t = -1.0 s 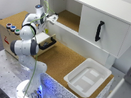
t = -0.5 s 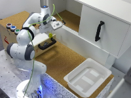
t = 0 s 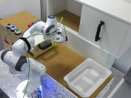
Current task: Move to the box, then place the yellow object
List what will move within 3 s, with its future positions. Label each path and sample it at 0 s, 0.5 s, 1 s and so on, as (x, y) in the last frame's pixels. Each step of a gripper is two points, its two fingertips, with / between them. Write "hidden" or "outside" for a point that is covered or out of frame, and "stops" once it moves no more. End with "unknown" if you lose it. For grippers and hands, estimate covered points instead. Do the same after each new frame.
yellow cube: (54, 45) (59, 50) hidden (69, 61) (71, 67) (74, 71) (78, 74)
gripper: (56, 42)/(53, 42) (63, 48)/(60, 47) (66, 49)/(63, 48) (71, 60)/(69, 59) (72, 65)/(70, 63) (75, 69)/(74, 67) (81, 73)/(80, 71)

